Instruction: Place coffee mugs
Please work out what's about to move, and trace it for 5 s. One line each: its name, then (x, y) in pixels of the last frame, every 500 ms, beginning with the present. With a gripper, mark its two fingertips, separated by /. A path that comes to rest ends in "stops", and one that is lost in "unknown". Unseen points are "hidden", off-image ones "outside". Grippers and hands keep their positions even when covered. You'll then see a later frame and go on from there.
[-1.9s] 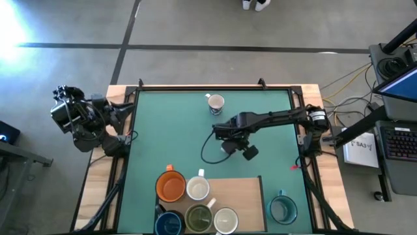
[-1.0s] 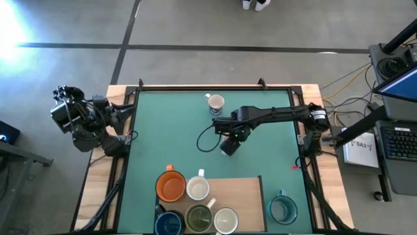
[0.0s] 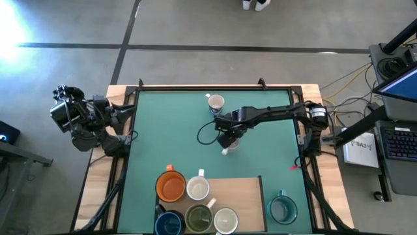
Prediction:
white mug: (231, 144) (232, 146) (242, 147) (251, 173) (249, 183) (251, 202) (252, 216) (255, 224) stops
robot's left gripper: (136, 106)/(137, 108) (136, 107)/(138, 109) (137, 108)/(139, 109) (137, 108)/(138, 109) (142, 117)/(143, 117) (140, 114)/(141, 114) (138, 112)/(139, 112) stops
robot's right gripper: (229, 136)/(232, 133) (234, 140)/(234, 140) (241, 137)/(241, 136) (250, 161)/(249, 161) (249, 169)/(249, 169) (248, 191)/(248, 190) (250, 208)/(250, 208) (253, 214)/(253, 213) (251, 211)/(251, 211) (249, 213)/(249, 212) (249, 216)/(248, 213)

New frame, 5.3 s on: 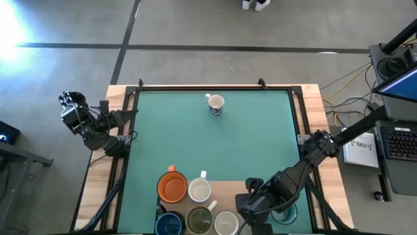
teal mug: (282, 208) (282, 208) (282, 208) (282, 208) (282, 208) (282, 208) (283, 208) (284, 206) (285, 205) (279, 190) (268, 166)
robot's right gripper: (248, 218)/(247, 214) (249, 219)/(248, 215) (254, 208)/(254, 204) (257, 195)/(257, 191) (271, 184)/(272, 180) (277, 192)/(278, 188) (279, 198)/(279, 191) (280, 202)/(279, 196) (278, 201)/(278, 200) (282, 188)/(282, 187) (271, 161)/(271, 161)

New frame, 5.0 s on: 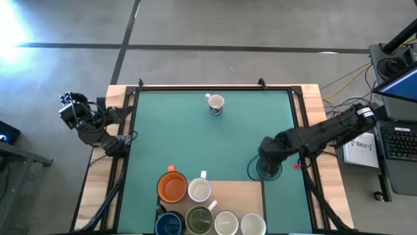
teal mug: (268, 166) (257, 150) (250, 149) (250, 166) (250, 180) (251, 191) (252, 193) (251, 195) stops
robot's left gripper: (135, 106)/(135, 106) (135, 106)/(135, 106) (135, 107)/(136, 107) (133, 103)/(133, 103) (131, 100)/(131, 100) (130, 99)/(131, 100) (129, 99)/(130, 99) (129, 99)/(130, 99) (130, 100)/(131, 100) (130, 101)/(131, 101) (129, 98)/(130, 98)
robot's right gripper: (271, 161)/(271, 161) (260, 145)/(260, 145) (252, 141)/(253, 141) (245, 155)/(245, 155) (246, 169)/(246, 169) (248, 180)/(248, 180) (249, 183)/(249, 183) (248, 186)/(248, 183) (235, 164)/(235, 160) (228, 118)/(230, 115) (228, 102)/(230, 100)

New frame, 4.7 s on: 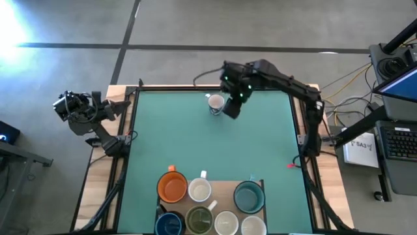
robot's left gripper: (130, 101)/(131, 101) (127, 94)/(127, 94) (125, 91)/(125, 92) (125, 91)/(125, 92) (132, 99)/(133, 100) (144, 102)/(147, 103) (160, 92)/(162, 94) (179, 88)/(180, 90) (180, 86)/(181, 88) (178, 85)/(179, 87) (176, 85)/(178, 87)
robot's right gripper: (229, 107)/(230, 105) (229, 97)/(230, 96) (230, 80)/(232, 79) (243, 73)/(244, 71) (247, 69)/(249, 67) (247, 69)/(248, 67) (247, 69)/(248, 67) (247, 69)/(248, 67) (240, 71)/(241, 70) (242, 76)/(243, 76) (240, 87)/(241, 87)

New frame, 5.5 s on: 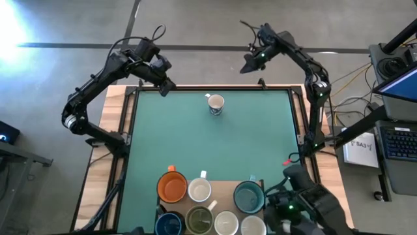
robot's left gripper: (176, 85)/(177, 87) (176, 86)/(177, 88) (175, 86)/(177, 88) (176, 87)/(177, 89) (176, 87)/(177, 89) (176, 86)/(177, 88) (184, 88)/(185, 90) (188, 87)/(190, 89) (184, 84)/(187, 86) (185, 86)/(187, 88) (194, 87)/(196, 89)
robot's right gripper: (240, 71)/(242, 71) (246, 58)/(248, 58) (243, 67)/(245, 67) (233, 78)/(235, 77) (231, 82)/(233, 81) (236, 79)/(238, 78) (237, 83)/(239, 81) (239, 79)/(241, 78) (248, 73)/(250, 71) (252, 69)/(254, 68) (254, 69)/(256, 67)

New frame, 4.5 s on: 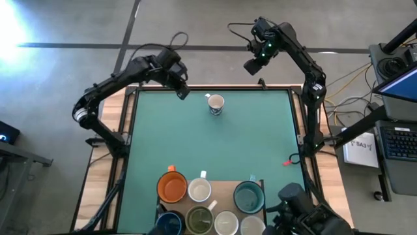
robot's left gripper: (185, 86)/(187, 88) (194, 87)/(196, 89) (202, 94)/(203, 97) (209, 101)/(211, 105) (212, 104)/(212, 110) (213, 104)/(213, 110) (215, 107)/(215, 113) (216, 108)/(217, 113) (217, 108)/(217, 113) (216, 113)/(216, 113) (216, 113)/(216, 114)
robot's right gripper: (252, 69)/(254, 68) (254, 69)/(256, 67) (259, 74)/(261, 72) (265, 86)/(267, 85) (262, 84)/(264, 83) stops

